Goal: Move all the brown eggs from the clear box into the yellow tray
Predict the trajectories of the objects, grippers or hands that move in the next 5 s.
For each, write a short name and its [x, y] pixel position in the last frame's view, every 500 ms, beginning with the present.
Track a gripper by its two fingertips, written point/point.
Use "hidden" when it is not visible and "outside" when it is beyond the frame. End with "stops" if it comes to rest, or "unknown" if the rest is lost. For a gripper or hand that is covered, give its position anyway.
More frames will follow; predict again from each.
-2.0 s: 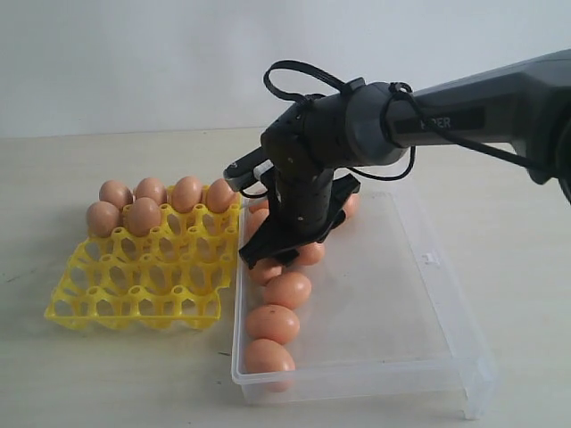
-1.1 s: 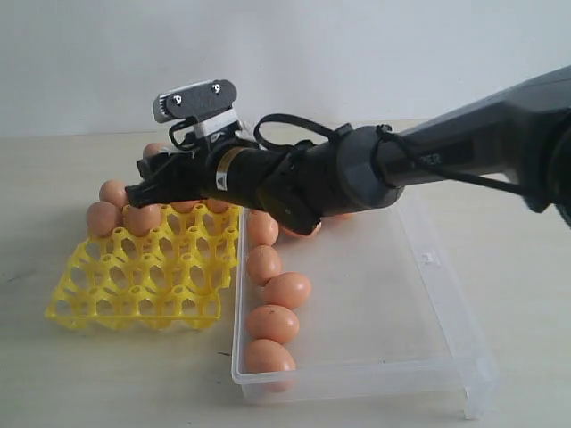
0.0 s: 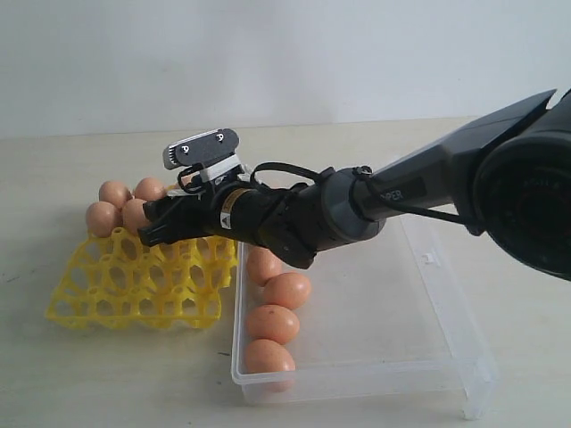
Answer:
brown egg: [287, 291] [287, 291] [287, 291] [287, 291] [275, 289] [249, 256] [191, 175] [198, 167] [210, 182] [213, 201] [214, 217]
brown egg: [264, 265] [264, 265] [264, 265] [264, 265] [263, 264] [261, 260] [264, 254] stops
brown egg: [272, 324] [272, 324] [272, 324] [272, 324] [266, 327] [261, 322] [262, 313] stops
brown egg: [269, 361] [269, 361] [269, 361] [269, 361] [265, 364] [259, 358] [260, 349] stops
robot's right gripper: [148, 210]/[191, 192] [225, 183]/[273, 170] [285, 286]/[318, 252] [292, 303]/[281, 254] [282, 312]/[273, 266] [278, 289]/[277, 250] [167, 157]/[202, 141] [180, 189]/[211, 174] [196, 198]/[226, 184] [195, 203]/[225, 189] [199, 171]/[242, 154]

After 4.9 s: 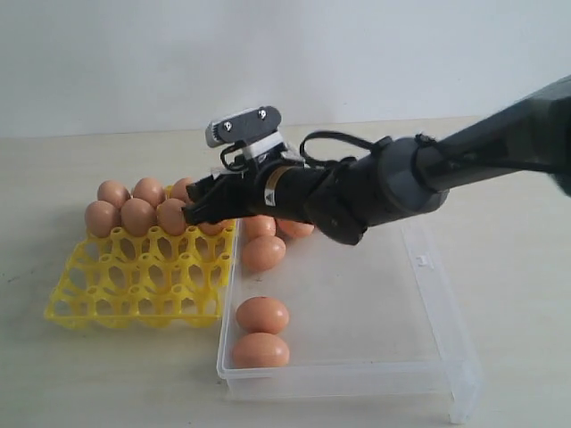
brown egg: [264, 253] [264, 253] [264, 253] [264, 253] [256, 255] [224, 148] [123, 174] [64, 204] [73, 222] hidden [89, 244]
brown egg: [262, 316] [262, 316] [262, 316] [262, 316] [260, 308] [260, 304] [260, 311] stops
robot's right gripper: [191, 191]/[232, 173] [302, 224]/[322, 181] [285, 266]/[283, 219] [269, 271]/[267, 226] [258, 275]/[256, 237] [221, 177]/[239, 139] [85, 174]/[123, 149] [46, 221]/[84, 200] [58, 229]/[95, 209] [64, 235]/[100, 216] [77, 216]/[123, 193]

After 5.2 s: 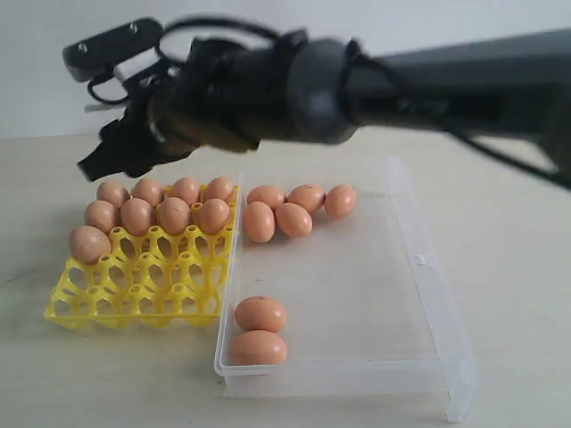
brown egg: [260, 316] [261, 316] [262, 312] [247, 286] [178, 247] [108, 207] hidden [129, 240] stops
brown egg: [259, 350] [259, 350] [259, 350] [259, 351] [258, 353] [258, 356] [259, 350] [259, 351] [259, 351] [263, 350] [268, 342]
robot's right gripper: [129, 151]/[174, 126] [281, 287]/[298, 238] [246, 333]/[258, 283] [247, 287]/[253, 248] [99, 157]/[131, 126] [93, 214]/[127, 190] [97, 235]/[135, 212] [118, 204]/[154, 174] [246, 340]/[266, 282] [245, 360]/[259, 306] [252, 372]/[261, 328]

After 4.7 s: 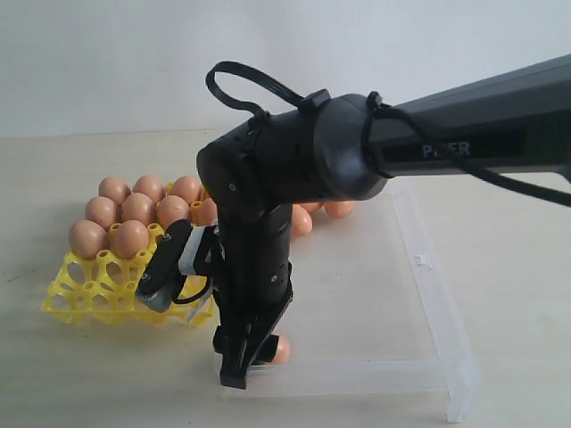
brown egg: [265, 350] [270, 335] hidden [128, 197] [148, 202] [160, 227] [166, 240] stops
brown egg: [340, 202] [340, 202] [340, 202] hidden hidden hidden hidden [340, 202] [339, 202] [339, 203] [307, 169]
robot's right gripper: [247, 369]/[261, 315] [254, 368]/[262, 325] [148, 215]/[173, 176] [123, 212]/[152, 181] [138, 216]/[169, 191] [134, 222]/[175, 197] [161, 207]/[203, 170] [328, 180]/[376, 189] [324, 187]/[363, 201] [329, 187]/[358, 197] [301, 149]/[333, 148]

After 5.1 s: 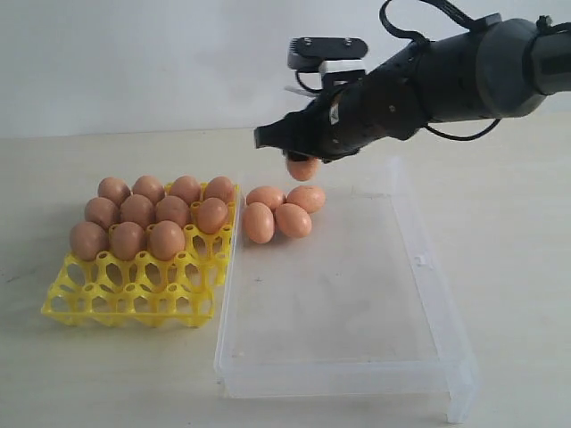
brown egg: [302, 164] hidden [188, 192] [198, 222] [206, 242] stops
brown egg: [294, 220] [294, 220] hidden hidden hidden [294, 220] [294, 220] [294, 220] [294, 220] [295, 218] [183, 199]
robot's right gripper: [281, 148]/[313, 145] [182, 155]/[216, 145] [163, 201]/[196, 186] [171, 210]/[202, 193] [166, 217]/[209, 190] [287, 209]/[332, 189] [271, 218]/[311, 200] [272, 225]/[309, 205] [282, 241]/[316, 217] [286, 234]/[310, 212] [187, 180]/[218, 152]

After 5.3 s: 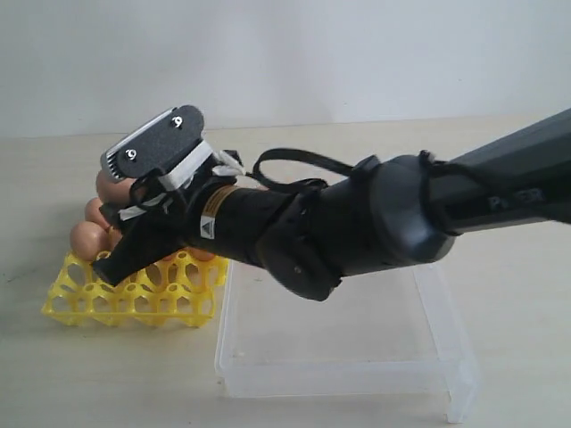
brown egg: [116, 187] [87, 213] [58, 238] [64, 259] [72, 270] stops
brown egg: hidden hidden [303, 201] [303, 201] hidden hidden [303, 201] [304, 202] hidden hidden [103, 211]
robot's right gripper: [108, 213]/[146, 184] [48, 243]/[89, 221] [42, 260]/[82, 242] [41, 266]/[83, 248] [48, 240]/[96, 217] [214, 186]/[259, 167] [294, 168]/[331, 187] [293, 190]/[322, 208] [228, 151]/[263, 144] [90, 207]/[131, 187] [90, 253]/[128, 228]

